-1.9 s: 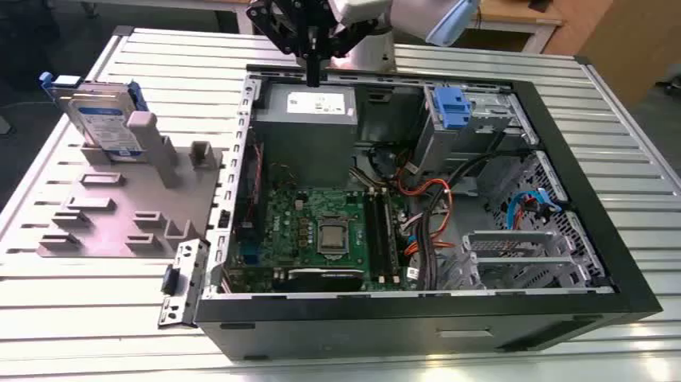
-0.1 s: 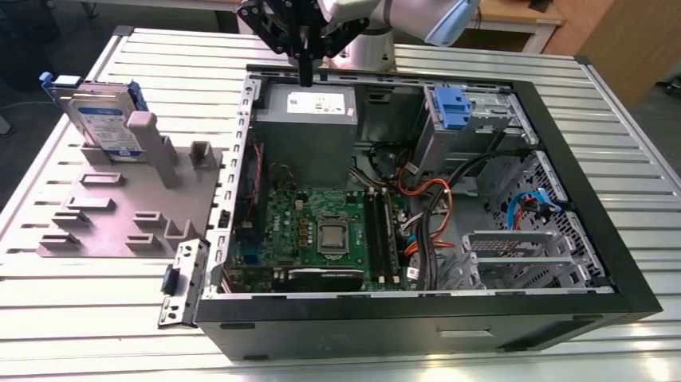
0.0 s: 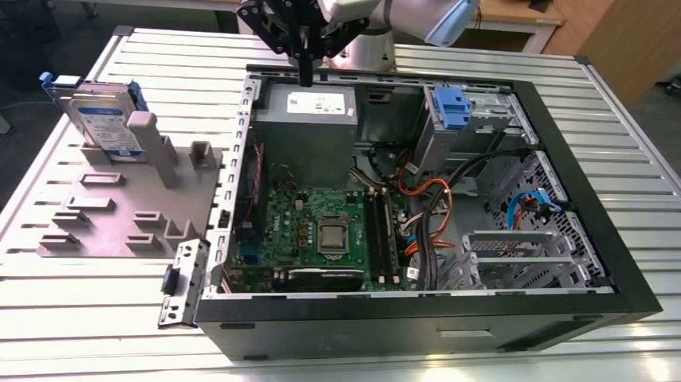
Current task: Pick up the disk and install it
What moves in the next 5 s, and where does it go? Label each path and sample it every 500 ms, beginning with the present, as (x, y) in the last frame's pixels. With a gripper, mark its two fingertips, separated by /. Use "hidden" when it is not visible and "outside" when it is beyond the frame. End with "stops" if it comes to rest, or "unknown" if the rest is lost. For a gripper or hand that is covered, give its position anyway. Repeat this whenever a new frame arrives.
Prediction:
gripper: (310, 85)/(310, 85) (310, 85)/(309, 85) (308, 85)/(307, 85) (306, 85)/(305, 85) (304, 85)/(304, 85) (302, 85)/(301, 85) (301, 85)/(301, 85) (301, 85)/(300, 85) (299, 85)/(299, 85) stops

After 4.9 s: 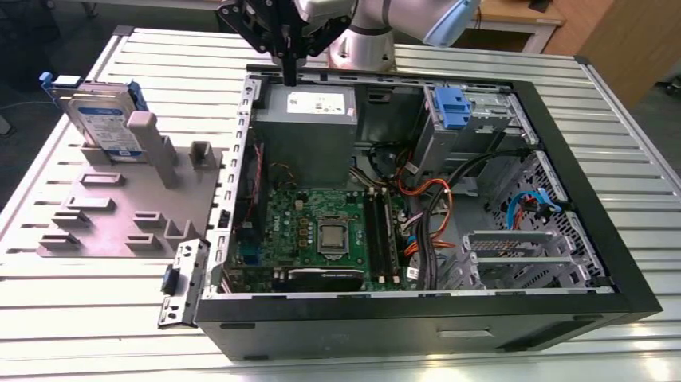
gripper: (295, 84)/(295, 84) (293, 84)/(292, 84) (291, 84)/(291, 84) (290, 84)/(289, 84) (289, 84)/(288, 84) (287, 85)/(287, 84) (282, 84)/(282, 84) (278, 84)/(277, 84) stops

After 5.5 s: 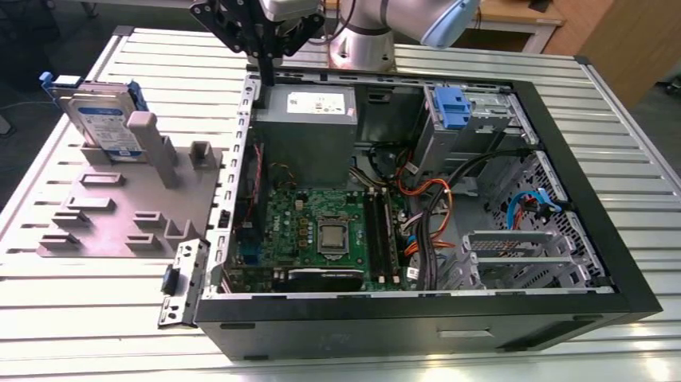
gripper: (273, 84)/(273, 84) (271, 84)/(271, 84) (270, 84)/(269, 84) (268, 84)/(268, 84) (266, 84)/(265, 84) (264, 84)/(264, 84) stops

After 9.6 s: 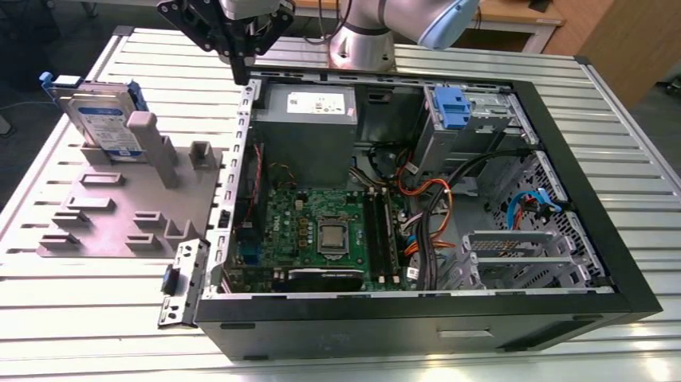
gripper: (248, 84)/(248, 83) (247, 83)/(247, 83) (246, 83)/(246, 83) (245, 83)/(245, 83) (244, 83)/(244, 83) (243, 83)/(243, 83) (242, 83)/(242, 83) (241, 83)/(241, 83) (238, 83)/(237, 83) stops

